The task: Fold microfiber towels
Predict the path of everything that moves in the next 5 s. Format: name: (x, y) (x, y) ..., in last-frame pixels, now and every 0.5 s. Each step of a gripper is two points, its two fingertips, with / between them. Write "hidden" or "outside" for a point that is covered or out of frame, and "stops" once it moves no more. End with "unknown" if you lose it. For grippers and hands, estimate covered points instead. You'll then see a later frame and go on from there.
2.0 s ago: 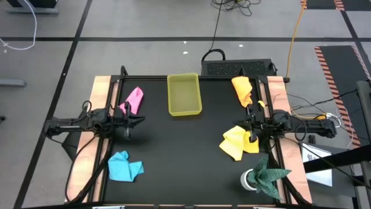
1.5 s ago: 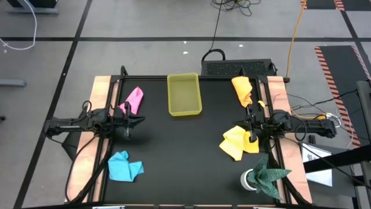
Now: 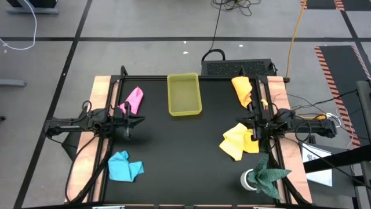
orange microfiber towel: (243, 90) (243, 90) (243, 90) (243, 90) (243, 90) (240, 93) (227, 108) (200, 146) (195, 157) stops
right gripper: (236, 119)/(236, 120) (229, 117)/(229, 120) (223, 115)/(223, 121) (225, 102)/(225, 110) (233, 85)/(232, 91) (236, 90)/(236, 92) (229, 105)/(229, 106) (207, 141)/(207, 143) (205, 151)/(206, 157) (201, 154)/(201, 163) (189, 160)/(186, 168)

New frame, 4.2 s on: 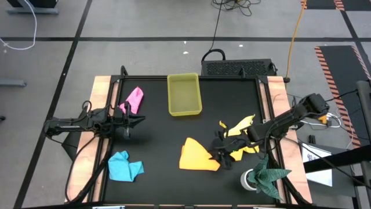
orange microfiber towel: (196, 157) (196, 157) (196, 157) (196, 157) (196, 157) (196, 157) (193, 156) (187, 156) (186, 159) stops
left gripper: (146, 118)/(146, 117) (145, 121)/(145, 120) (145, 123)/(145, 122) (137, 132)/(138, 130) (128, 146)/(129, 144) (127, 154)/(128, 153) stops
right gripper: (208, 150)/(209, 159) (196, 157)/(195, 165) (184, 163)/(180, 171) (193, 173)/(193, 182) (211, 176)/(214, 184) (217, 166)/(219, 170) (212, 164)/(213, 167) (200, 162)/(203, 168) (199, 160)/(202, 166) (195, 162)/(197, 167) (187, 164)/(188, 166)

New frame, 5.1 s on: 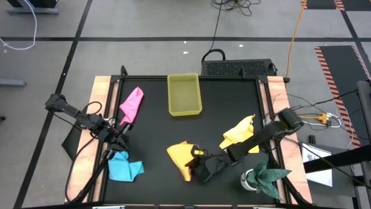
orange microfiber towel: (184, 159) (192, 161) (184, 139) (187, 145) (187, 145) (187, 145) (183, 163) (191, 168) (209, 164) (213, 167) (213, 168)
left gripper: (128, 153)/(129, 152) (128, 153)/(129, 152) (128, 153)/(129, 152) (128, 153)/(129, 152) (128, 153)/(129, 152) (128, 153)/(129, 152) (127, 160)/(129, 158) (148, 163)/(150, 160) (183, 164)/(185, 158) (199, 163)/(201, 152) (204, 156)/(205, 149)
right gripper: (185, 164)/(186, 166) (193, 142)/(194, 143) (192, 132)/(193, 135) (198, 153)/(199, 163) (174, 151)/(174, 158) (162, 149)/(162, 152) (180, 155)/(181, 157) (194, 158)/(195, 160) (206, 158)/(207, 160) (212, 165)/(213, 167) (214, 168)/(215, 170)

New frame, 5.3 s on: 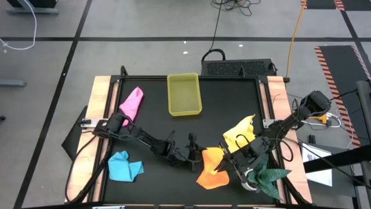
orange microfiber towel: (213, 168) (196, 168) (187, 161) (187, 165) (187, 165) (188, 165) (185, 165) (188, 162) (196, 158) (201, 165) (195, 160)
left gripper: (206, 150)/(207, 149) (179, 160)/(180, 158) (173, 156)/(173, 154) (173, 170)/(174, 167) (173, 176)/(173, 170) (173, 177)/(173, 173) (166, 167)/(167, 165) (163, 156)/(163, 155) (165, 149)/(165, 147) (166, 184)/(166, 182) (164, 160)/(164, 158)
right gripper: (214, 170)/(216, 171) (206, 146)/(206, 148) (205, 125)/(205, 134) (197, 140)/(198, 150) (177, 132)/(180, 143) (168, 129)/(173, 137) (182, 134)/(184, 138) (199, 136)/(199, 138) (210, 134)/(210, 136) (235, 161)/(237, 163) (222, 144)/(222, 146)

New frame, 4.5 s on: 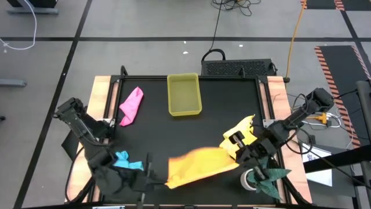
orange microfiber towel: (201, 165) (195, 160) (190, 155) (189, 156) (189, 157) (188, 158) (188, 158) (188, 158) (189, 158) stops
left gripper: (166, 184)/(166, 182) (164, 160)/(164, 158) (163, 136)/(163, 134) (163, 138)/(163, 136) (164, 146)/(164, 144) (164, 155)/(164, 153) (164, 161)/(166, 156) (168, 163)/(169, 155) (171, 160)/(172, 151) (172, 156)/(173, 147) (174, 150)/(175, 145)
right gripper: (235, 161)/(237, 163) (222, 144)/(222, 146) (208, 128)/(208, 130) (204, 128)/(205, 132) (203, 132)/(205, 139) (201, 136)/(204, 147) (206, 145)/(209, 155) (208, 149)/(211, 161) (209, 145)/(211, 156) (210, 138)/(211, 143) (210, 134)/(212, 136)

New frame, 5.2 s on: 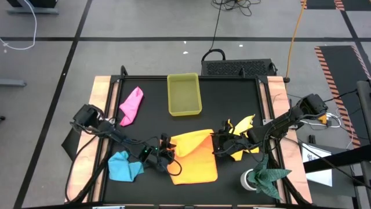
orange microfiber towel: (191, 157) (191, 157) (195, 173) (195, 164) (201, 177) (193, 160) (198, 155) (194, 162) (190, 148) (195, 159) (193, 160)
left gripper: (176, 147)/(176, 145) (174, 147)/(174, 145) (162, 169)/(162, 167) (164, 153)/(164, 152) (160, 174)/(159, 172) (163, 144)/(162, 142) (165, 173)/(165, 171) (164, 149)/(163, 147) (163, 134)/(163, 132) (162, 149)/(162, 148) (163, 141)/(162, 139)
right gripper: (210, 134)/(212, 136) (209, 134)/(210, 136) (224, 163)/(225, 164) (225, 145)/(225, 146) (242, 165)/(243, 167) (222, 141)/(222, 143) (231, 168)/(231, 170) (217, 145)/(218, 146) (213, 132)/(213, 134) (223, 144)/(224, 145) (216, 135)/(216, 137)

